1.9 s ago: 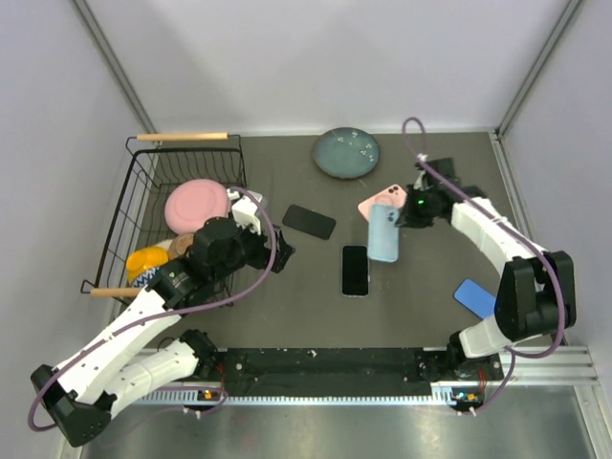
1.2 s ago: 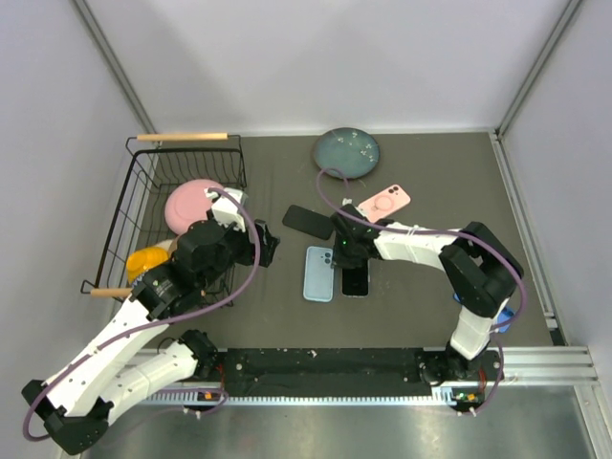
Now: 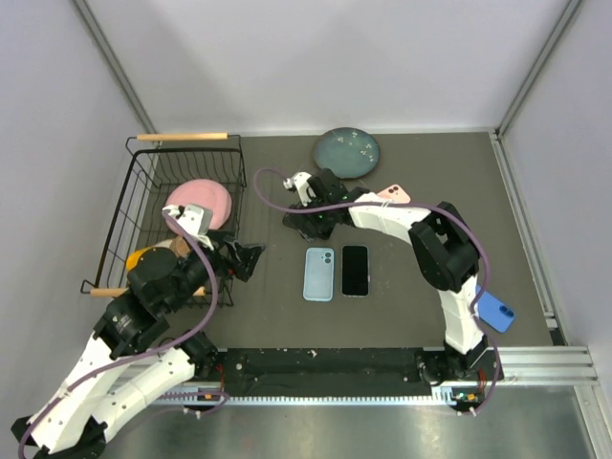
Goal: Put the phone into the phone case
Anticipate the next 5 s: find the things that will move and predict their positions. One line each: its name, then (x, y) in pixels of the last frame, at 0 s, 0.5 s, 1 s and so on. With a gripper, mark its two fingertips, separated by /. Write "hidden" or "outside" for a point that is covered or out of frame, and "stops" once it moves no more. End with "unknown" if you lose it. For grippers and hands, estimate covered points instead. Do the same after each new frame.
black phone: (309, 222) (309, 223) (309, 222) (317, 218) (336, 216) (341, 219) (337, 232) (322, 253) (317, 266) (318, 271) (320, 273)
robot's left gripper: (235, 232)/(264, 244) (231, 232)/(260, 243) (228, 230)/(258, 242) (228, 229)/(258, 240) (231, 223)/(263, 232) (242, 225)/(272, 231) stops
robot's right gripper: (304, 235)/(322, 216) (303, 231)/(319, 210) (305, 230)/(317, 215) (313, 222)/(327, 211) (331, 222)/(349, 217) (332, 224)/(352, 222) (331, 232)/(350, 234) (308, 255)/(328, 260) (306, 264)/(326, 269) (309, 268)/(329, 274) (306, 269)/(334, 277)

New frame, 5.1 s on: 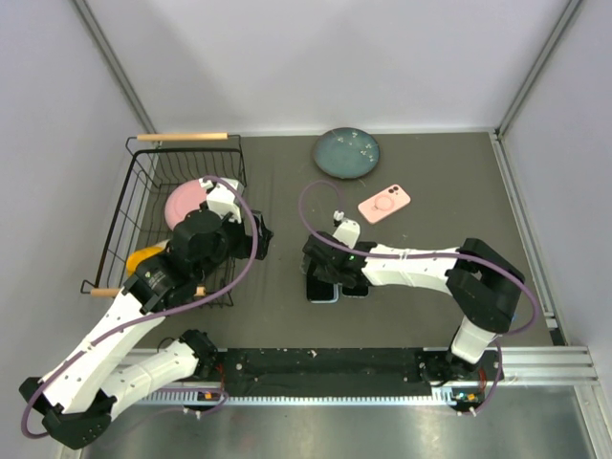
light blue phone case: (322, 275) (322, 275) (322, 275) (322, 275) (325, 275) (336, 274) (341, 270) (344, 269) (344, 271) (341, 274) (340, 281)
black phone: (320, 273) (320, 273) (320, 273) (321, 274) (325, 274) (336, 274) (341, 270) (344, 269) (344, 271) (341, 274) (340, 281)
robot's left gripper: (241, 226)/(271, 232) (241, 226)/(270, 232) (239, 225)/(269, 232) (237, 225)/(267, 231) (239, 228)/(269, 235) (261, 239)/(286, 243) (297, 245)/(320, 247) (315, 248)/(334, 249) (336, 251)/(336, 251) (336, 257)/(336, 257) (335, 260)/(335, 260)
robot's right gripper: (305, 268)/(335, 276) (302, 262)/(334, 263) (307, 268)/(338, 267) (309, 271)/(336, 270) (313, 270)/(336, 269) (325, 266)/(348, 265) (331, 264)/(352, 262) (333, 264)/(353, 262) (333, 266)/(353, 264) (335, 263)/(360, 261) (349, 275)/(367, 268)

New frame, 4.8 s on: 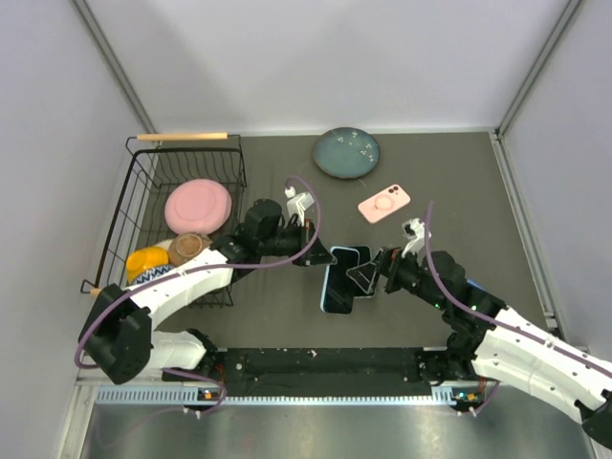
light blue phone case: (339, 280) (341, 282) (339, 276) (343, 263) (343, 260) (343, 256) (343, 254) (344, 253) (345, 253) (343, 256) (341, 259)
black phone: (339, 280) (341, 282) (339, 276) (343, 263) (343, 260) (343, 256) (343, 254) (344, 253) (345, 253) (343, 256) (341, 259)
robot's left gripper: (335, 260)/(335, 260) (335, 261)/(335, 261) (330, 258)/(336, 259) (329, 273)/(333, 275) (332, 275)/(332, 275) (332, 271)/(333, 271) (333, 269)/(333, 268) (333, 267)/(333, 267) (332, 267)/(332, 267) (331, 270)/(332, 270) (330, 277)/(330, 277)
robot's right gripper: (349, 270)/(371, 264) (345, 282)/(352, 278) (352, 274)/(352, 274) (357, 262)/(357, 262) (357, 259)/(357, 259) (353, 265)/(353, 265) (349, 275)/(349, 275) (348, 274)/(348, 274) (348, 272)/(348, 273) (351, 271)/(351, 273) (352, 262)/(354, 262)

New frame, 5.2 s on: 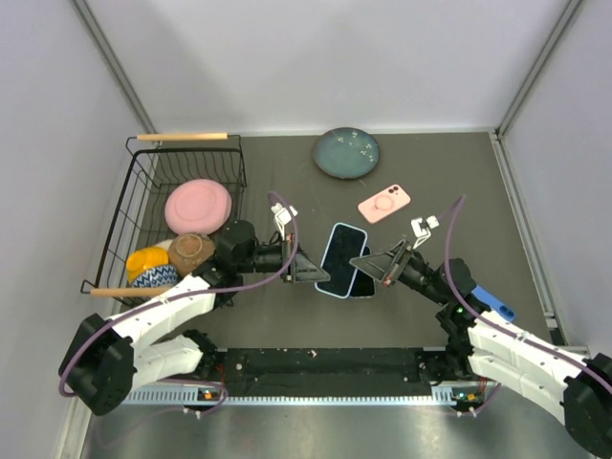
light blue phone case: (341, 260) (339, 260) (336, 274) (315, 267) (320, 275) stops
black phone: (341, 260) (339, 260) (336, 274) (315, 267) (320, 275) stops
robot's left gripper: (330, 277)/(330, 277) (318, 267)/(328, 271) (293, 240)/(313, 252) (274, 236)/(296, 253) (266, 236)/(290, 254) (264, 235)/(288, 252) (260, 233)/(286, 250) stops
robot's right gripper: (351, 260)/(351, 260) (350, 260)/(350, 260) (346, 274)/(346, 274) (322, 263)/(322, 263) (328, 265)/(332, 266) (330, 254)/(332, 255) (324, 263)/(325, 263) (334, 256)/(337, 257) (384, 207)/(411, 222) (381, 182)/(404, 202) (377, 190)/(398, 208)

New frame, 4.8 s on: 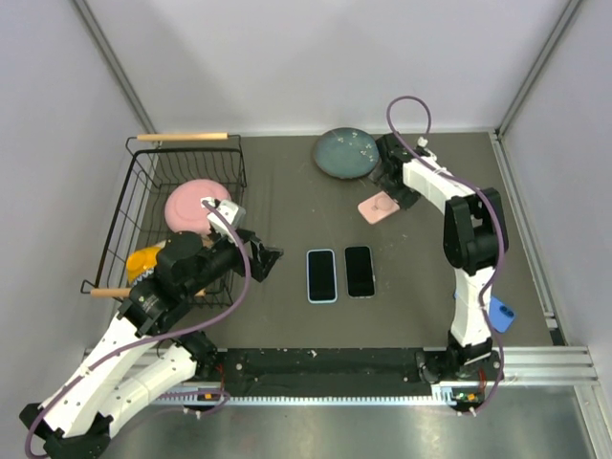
pink phone case: (384, 204) (384, 204) (384, 204) (390, 217) (399, 240) (391, 239) (381, 239) (379, 241) (372, 235) (340, 214) (329, 214)
robot's left gripper: (256, 234)/(282, 250) (257, 234)/(283, 250) (257, 234)/(283, 250) (259, 235)/(283, 251) (278, 234)/(298, 249) (321, 236)/(338, 247) (355, 241)/(367, 248) (369, 247)/(375, 250) (372, 249)/(372, 249) (339, 216)/(339, 216) (331, 222)/(331, 222)
robot's right gripper: (379, 187)/(401, 206) (376, 192)/(397, 210) (378, 196)/(396, 211) (384, 206)/(401, 219) (394, 233)/(413, 245) (388, 228)/(404, 237) (380, 229)/(388, 232) (379, 234)/(385, 238) (381, 234)/(393, 244) (390, 243)/(409, 258) (404, 248)/(425, 268)

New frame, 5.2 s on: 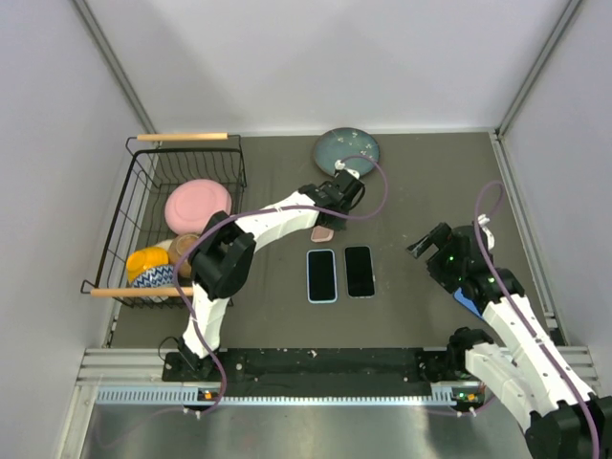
blue phone: (484, 305) (484, 305) (484, 305) (484, 305) (484, 305) (486, 303) (492, 299) (495, 296) (498, 291) (498, 292) (492, 289)
robot's left gripper: (333, 224)/(334, 225) (318, 215)/(348, 222) (296, 208)/(327, 220) (287, 211)/(318, 224) (289, 211)/(320, 224) (291, 213)/(322, 226) (292, 213)/(323, 226) (293, 212)/(324, 224) (294, 211)/(324, 224) (291, 211)/(321, 223) (285, 211)/(316, 222)
robot's right gripper: (410, 249)/(432, 272) (440, 270)/(455, 302) (490, 286)/(485, 320) (492, 302)/(477, 331) (495, 307)/(478, 333) (498, 302)/(482, 328) (502, 292)/(487, 318) (497, 283)/(489, 311) (496, 275)/(494, 303) (495, 282)/(494, 306) (488, 281)/(492, 303)

